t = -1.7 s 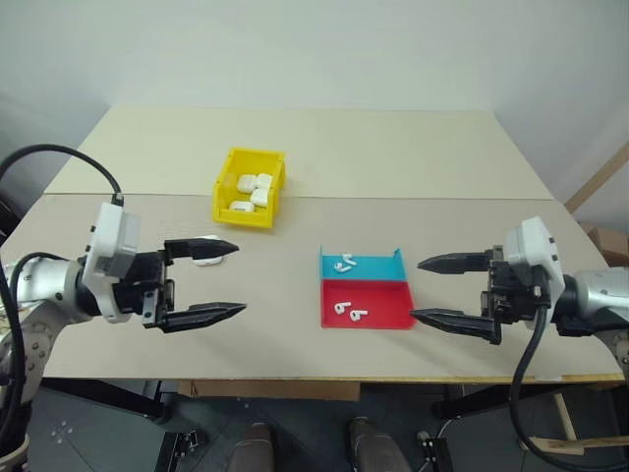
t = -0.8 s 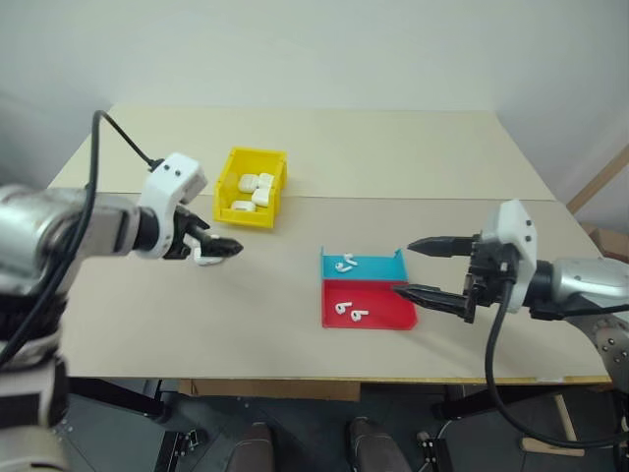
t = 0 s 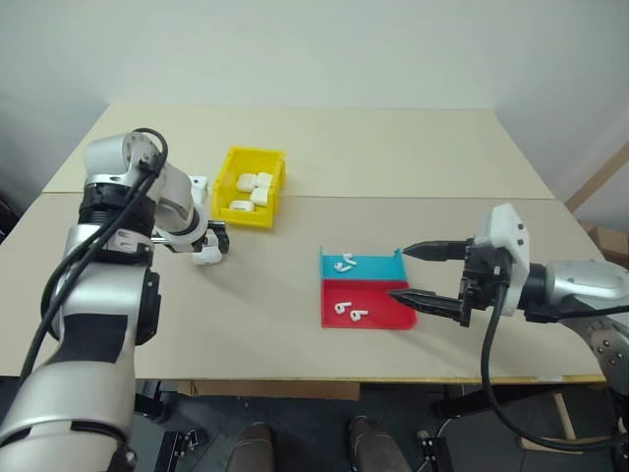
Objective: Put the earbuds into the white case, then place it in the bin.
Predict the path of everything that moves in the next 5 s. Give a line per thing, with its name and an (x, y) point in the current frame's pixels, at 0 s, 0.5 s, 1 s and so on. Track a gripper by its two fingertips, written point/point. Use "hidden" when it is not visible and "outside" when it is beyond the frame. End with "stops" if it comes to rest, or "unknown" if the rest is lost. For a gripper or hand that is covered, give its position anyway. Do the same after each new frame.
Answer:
white earbud case: (206, 250) (206, 250) (206, 250) (189, 211) (236, 214) (282, 253) (287, 272) (286, 278) (283, 277) (290, 239) (297, 230)
white earbud: (359, 315) (359, 315) (359, 315) (359, 315) (359, 315) (359, 315) (359, 315) (359, 315) (367, 282) (333, 196) (314, 193)
left gripper: (187, 248)/(225, 250) (190, 250)/(226, 251) (194, 252)/(228, 252) (181, 215)/(213, 220) (233, 209)/(256, 237) (283, 241)/(296, 285) (288, 257)/(299, 305) (287, 265)/(299, 311) (284, 263)/(295, 309) (289, 228)/(306, 271) (295, 221)/(314, 263)
right gripper: (402, 251)/(387, 293) (403, 252)/(388, 293) (405, 253)/(388, 294) (406, 258)/(390, 299) (386, 253)/(376, 295) (364, 277)/(360, 309) (357, 302)/(355, 321) (357, 308)/(354, 320) (364, 280)/(362, 288) (327, 195)/(322, 203) (307, 190)/(302, 199)

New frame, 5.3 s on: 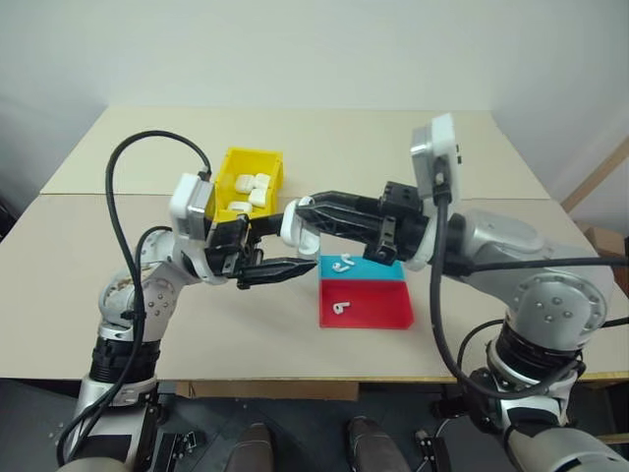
white earbud case: (301, 229) (298, 231) (297, 230) (290, 230) (283, 229) (280, 229) (280, 231) (277, 224) (278, 212) (288, 213) (295, 213)
white earbud: (307, 204) (303, 208) (307, 221) (299, 221) (291, 220) (289, 221) (288, 222) (286, 216) (287, 204) (295, 205) (302, 205)
white earbud: (342, 267) (342, 267) (342, 267) hidden hidden (336, 267) (334, 267) (338, 249) (343, 203) (315, 206) (300, 209)
left gripper: (299, 221)/(317, 263) (297, 223)/(316, 264) (296, 223)/(314, 262) (289, 222)/(308, 262) (282, 221)/(301, 262) (280, 222)/(300, 262) (280, 223)/(300, 263) (277, 218)/(298, 257) (277, 206)/(299, 244) (288, 208)/(308, 245) (295, 208)/(314, 245)
right gripper: (301, 200)/(295, 209) (298, 204)/(291, 213) (312, 204)/(293, 233) (320, 224)/(309, 250) (329, 245)/(326, 267) (333, 258)/(333, 274) (332, 263)/(332, 272) (336, 247)/(333, 255) (340, 201)/(336, 209) (314, 203)/(308, 213) (299, 204)/(290, 219)

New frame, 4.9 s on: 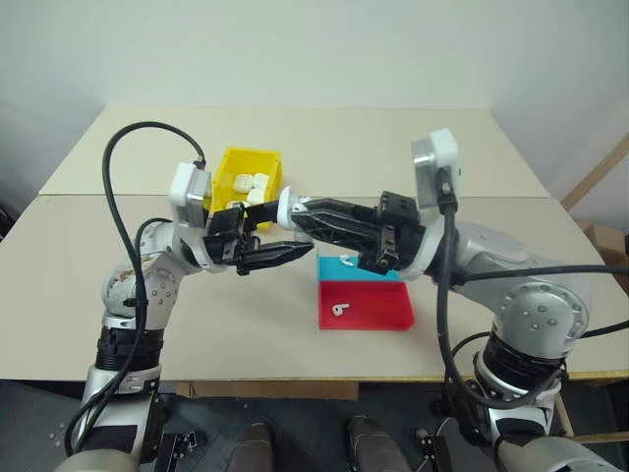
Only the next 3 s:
white earbud case: (295, 213) (296, 211) (297, 208) (309, 218) (287, 198) (256, 171) (228, 160)
white earbud: (302, 206) (303, 201) (305, 199) (318, 211) hidden hidden hidden
white earbud: (300, 208) (301, 213) (304, 215) (316, 227) hidden hidden hidden
left gripper: (295, 208)/(314, 246) (295, 206)/(314, 243) (296, 202)/(315, 239) (308, 213)/(324, 250) (282, 195)/(303, 223) (245, 170)/(274, 185) (213, 162)/(247, 167)
right gripper: (299, 205)/(291, 216) (300, 202)/(286, 229) (329, 203)/(316, 237) (302, 174)/(297, 185) (320, 177)/(318, 182) (353, 190)/(351, 194) (369, 197)/(367, 201)

